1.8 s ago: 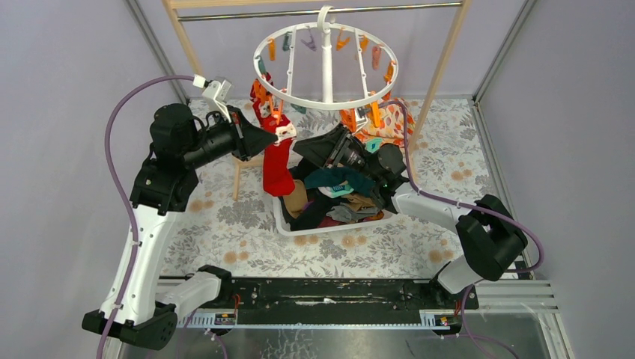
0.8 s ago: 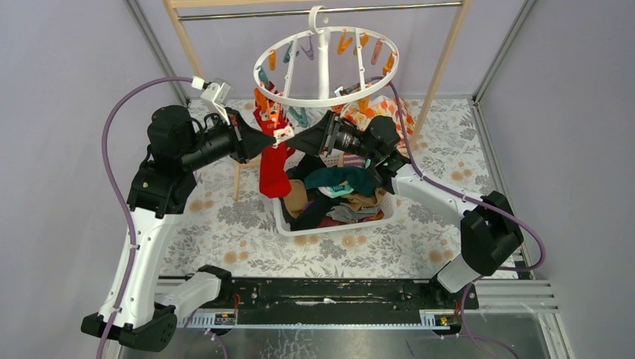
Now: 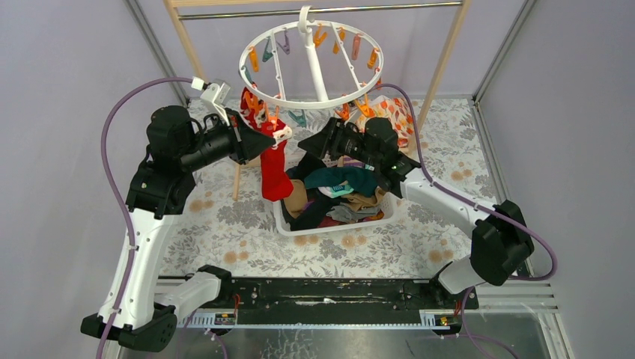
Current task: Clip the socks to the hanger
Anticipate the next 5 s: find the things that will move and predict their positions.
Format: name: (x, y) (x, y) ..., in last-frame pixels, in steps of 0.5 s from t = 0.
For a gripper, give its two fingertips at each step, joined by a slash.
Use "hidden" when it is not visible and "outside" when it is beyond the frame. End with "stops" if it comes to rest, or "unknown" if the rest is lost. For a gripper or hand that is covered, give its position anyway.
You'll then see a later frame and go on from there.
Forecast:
red Christmas sock: (272, 145) (272, 145) (271, 145) (270, 145) (270, 144) (265, 145) (262, 145) (259, 144) (260, 135) (264, 128) (267, 121)
robot's left gripper: (275, 138)/(275, 138) (275, 138)/(275, 138) (274, 138)/(274, 138) (274, 137)/(274, 137) (273, 137)/(273, 137) (271, 138)/(271, 138) (247, 128)/(266, 134) (262, 121)/(281, 127) (273, 115)/(288, 118) (278, 110)/(288, 112) (283, 109)/(283, 109)
robot's right gripper: (299, 143)/(308, 142) (310, 153)/(319, 153) (317, 152)/(324, 148) (301, 139)/(304, 129) (292, 127)/(298, 118) (290, 122)/(291, 120) (283, 130)/(283, 130) (281, 129)/(281, 129) (281, 128)/(281, 128) (280, 125)/(280, 125) (273, 142)/(294, 132)

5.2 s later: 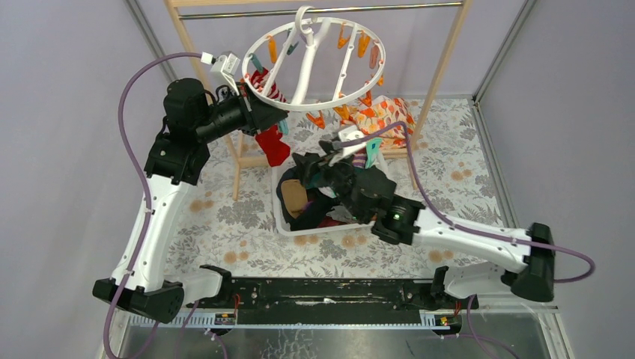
dark green reindeer sock: (341, 179) (341, 179) (341, 179) (341, 179) (341, 179) (341, 179) (341, 179) (336, 181) (321, 183) (306, 186) (297, 185)
robot's left gripper: (284, 111)/(284, 111) (282, 110)/(282, 110) (280, 111)/(280, 111) (277, 111)/(277, 111) (276, 112)/(276, 112) (273, 112)/(273, 112) (271, 112)/(271, 112) (271, 113)/(271, 113) (270, 113)/(270, 113) (274, 116)/(274, 116) (279, 119)/(279, 119)
robot's right gripper: (294, 153)/(319, 142) (338, 189)/(361, 180) (319, 193)/(333, 178) (314, 189)/(320, 180) (314, 177)/(320, 168) (301, 197)/(306, 180) (305, 186)/(306, 183) (305, 170)/(305, 170) (310, 153)/(310, 153) (298, 173)/(298, 173) (293, 161)/(293, 161)

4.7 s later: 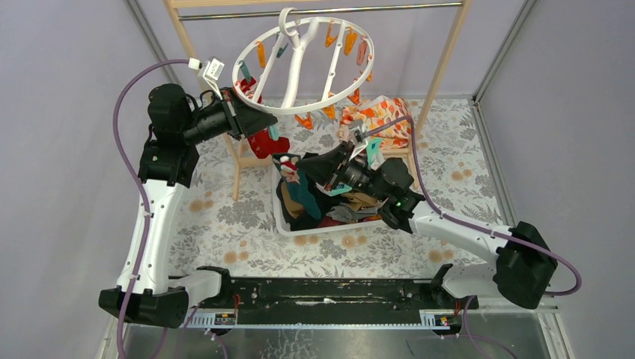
white round clip hanger: (303, 64) (305, 65) (308, 66) (311, 66) (311, 67) (311, 67) (312, 68) (315, 69) (317, 69) (315, 66) (310, 65)
dark green reindeer sock: (299, 187) (295, 184) (292, 180) (289, 177) (289, 178) (289, 179) (289, 180) (289, 177) (291, 174) (287, 173) (280, 169)
robot's left gripper: (276, 117)/(276, 117) (280, 119)/(280, 119) (280, 120)/(280, 120) (281, 121)/(281, 121) (281, 122)/(281, 122) (281, 123)/(281, 123) (282, 123)/(282, 123) (282, 125)/(282, 125) (282, 124)/(282, 124) (280, 124)/(284, 128) (274, 131)/(281, 137)
robot's right gripper: (297, 162)/(297, 162) (291, 159)/(291, 159) (292, 149)/(292, 149) (292, 146)/(292, 146) (290, 141)/(290, 141) (288, 145)/(288, 145) (287, 147)/(287, 147) (284, 142)/(284, 142) (287, 138)/(287, 138) stops

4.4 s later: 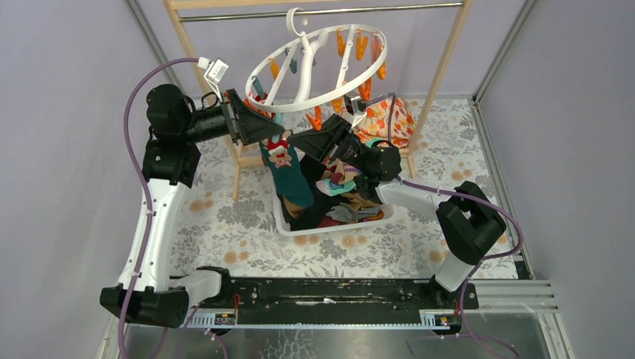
red Christmas sock: (264, 125) (262, 123) (261, 121) (260, 120) (263, 120) (257, 122) (260, 121) (258, 119) (262, 114) (266, 100) (268, 96)
dark green reindeer sock: (288, 174) (281, 169) (275, 165) (270, 164) (269, 167) (267, 168) (266, 167) (268, 161) (283, 139) (257, 144) (261, 137)
robot's left gripper: (280, 124)/(283, 127) (276, 129)/(282, 135) (275, 134)/(275, 134) (271, 135)/(271, 135) (270, 135)/(270, 135) (269, 136)/(269, 136) (268, 134)/(268, 134) (258, 128)/(267, 131) (248, 124)/(266, 130) (263, 121)/(277, 124) (277, 117)/(289, 118)
robot's right gripper: (287, 137)/(287, 137) (290, 136)/(289, 135) (293, 145)/(291, 137) (318, 147)/(330, 134) (323, 130)/(334, 118) (319, 125)/(323, 113) (320, 124)/(321, 117) (319, 121)/(319, 120) (301, 126)/(303, 125) (285, 128)/(288, 127) (280, 127)/(282, 125)

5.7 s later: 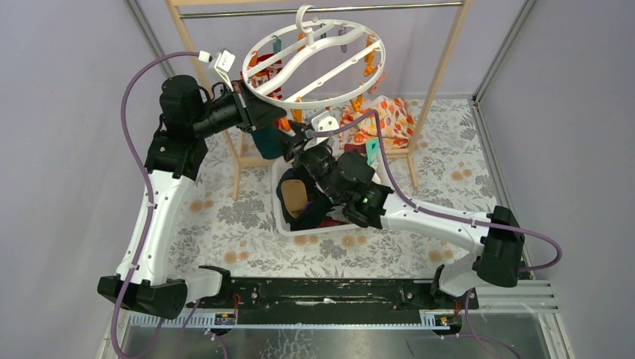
red Christmas sock: (270, 92) (282, 95) (286, 97) (287, 97) (282, 94) (282, 93) (282, 93) (281, 93) (279, 93) stops
mint green sock: (353, 175) (353, 175) (353, 175) (353, 175) (353, 175) (353, 167) (341, 167) (326, 185) (310, 193) (296, 185) (293, 180)
robot's right gripper: (275, 128)/(287, 121) (303, 173)/(320, 156) (335, 183)/(351, 172) (358, 154)/(373, 152) (368, 147)/(376, 147) (373, 141)/(373, 141) (369, 128)/(369, 128) (340, 155)/(340, 155) (295, 168)/(295, 168) (292, 148)/(292, 148) (288, 145)/(288, 145)

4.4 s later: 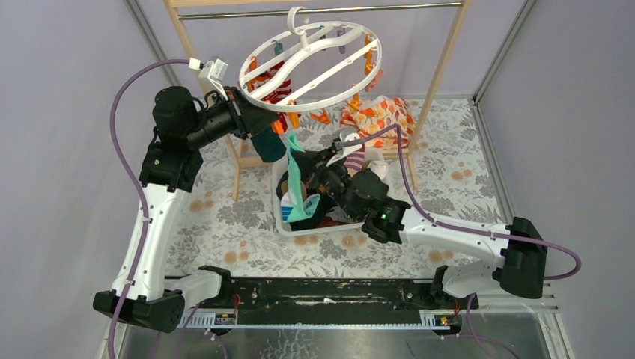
white round clip hanger: (311, 64) (310, 63) (310, 63) (310, 63) (310, 63) (310, 62) (312, 60) (314, 59) (315, 59) (319, 59) (324, 57)
red Christmas sock: (276, 93) (275, 93) (274, 93) (275, 93) (274, 92) (272, 91) (275, 88) (278, 86) (277, 86) (279, 85) (284, 82)
dark green reindeer sock: (263, 129) (264, 128) (263, 128) (264, 128) (263, 128) (262, 127) (265, 125) (268, 123) (267, 123) (269, 123) (276, 127)
mint green sock: (297, 186) (294, 181) (292, 178) (290, 176) stops
robot's left gripper: (276, 113)/(277, 114) (276, 114)/(277, 114) (275, 113)/(276, 114) (276, 113)/(277, 113) (275, 112)/(276, 112) (274, 106)/(275, 106) (280, 110)/(281, 110) (280, 110)/(281, 110) (280, 110)/(282, 110) (272, 108)/(285, 109) (251, 109)/(283, 115)
robot's right gripper: (295, 151)/(295, 151) (289, 146)/(289, 146) (286, 143)/(286, 143) (284, 140)/(284, 140) (284, 138)/(284, 138) (285, 146)/(285, 146) (284, 137)/(284, 137) (283, 136)/(283, 136) (283, 132)/(283, 132) (280, 131)/(282, 130) (278, 147)/(311, 129)

